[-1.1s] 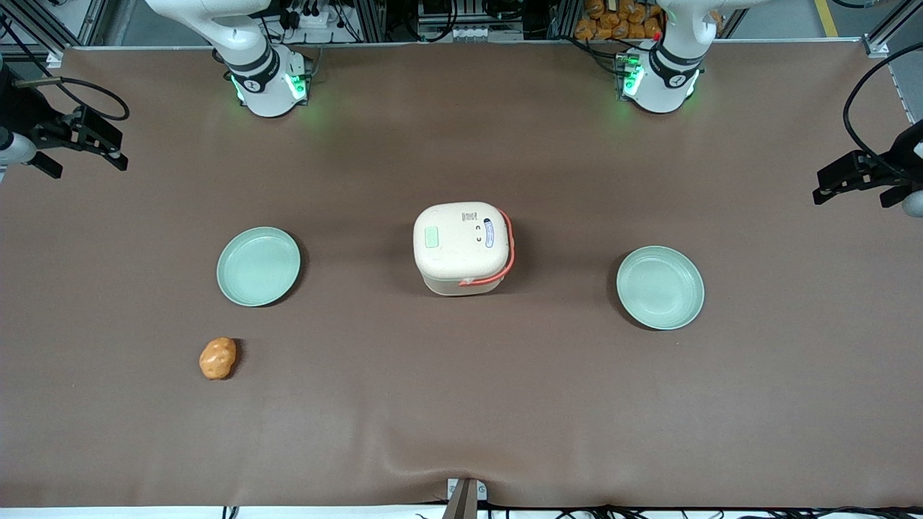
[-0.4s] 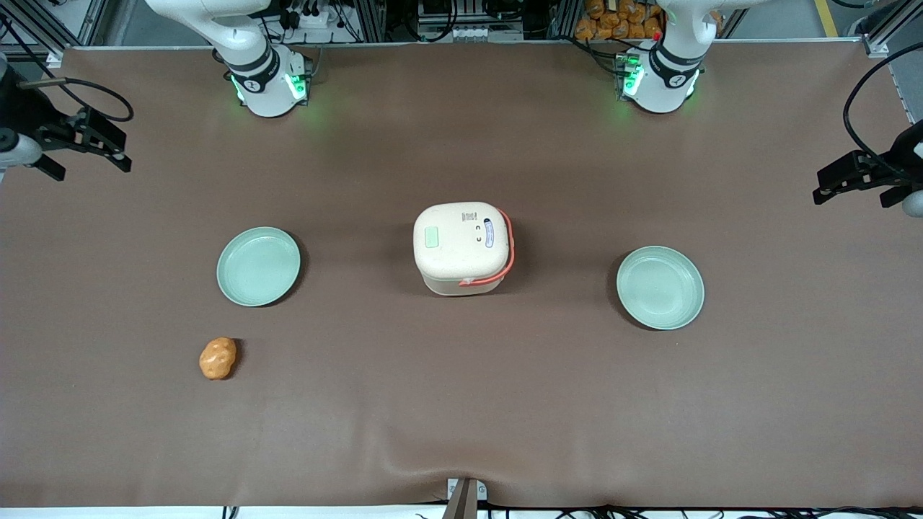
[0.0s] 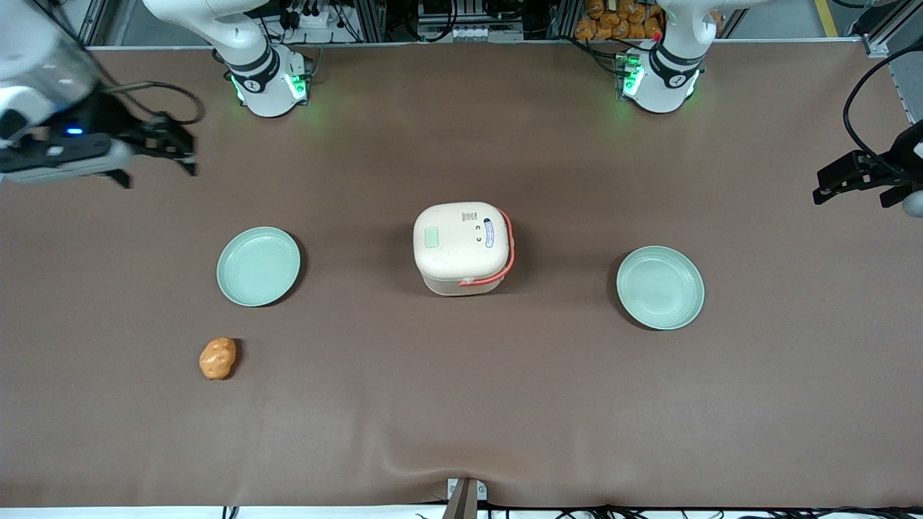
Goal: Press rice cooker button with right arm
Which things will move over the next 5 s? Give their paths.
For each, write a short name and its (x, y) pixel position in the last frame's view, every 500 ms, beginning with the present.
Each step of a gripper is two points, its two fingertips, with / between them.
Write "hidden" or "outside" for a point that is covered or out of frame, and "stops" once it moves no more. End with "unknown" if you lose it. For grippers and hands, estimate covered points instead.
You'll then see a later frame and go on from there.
gripper: (133, 183)/(193, 172) (275, 194)/(317, 187) (362, 208)/(380, 207) (409, 228)/(410, 228) (429, 229)/(429, 229) (432, 239)/(432, 239) (434, 243)/(434, 243) (434, 243)/(434, 243) (403, 218)/(429, 218) (297, 188)/(353, 188) (145, 161)/(206, 158)

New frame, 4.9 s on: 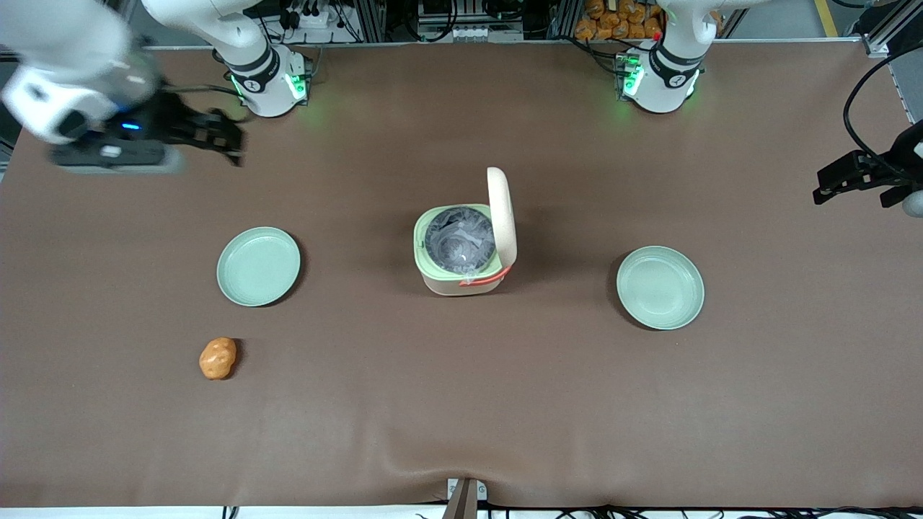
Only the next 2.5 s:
gripper: (172, 162)/(233, 160) (67, 165)/(129, 159) (32, 161)/(93, 155) (40, 150)/(102, 142) (44, 153)/(106, 144) (47, 153)/(109, 144)

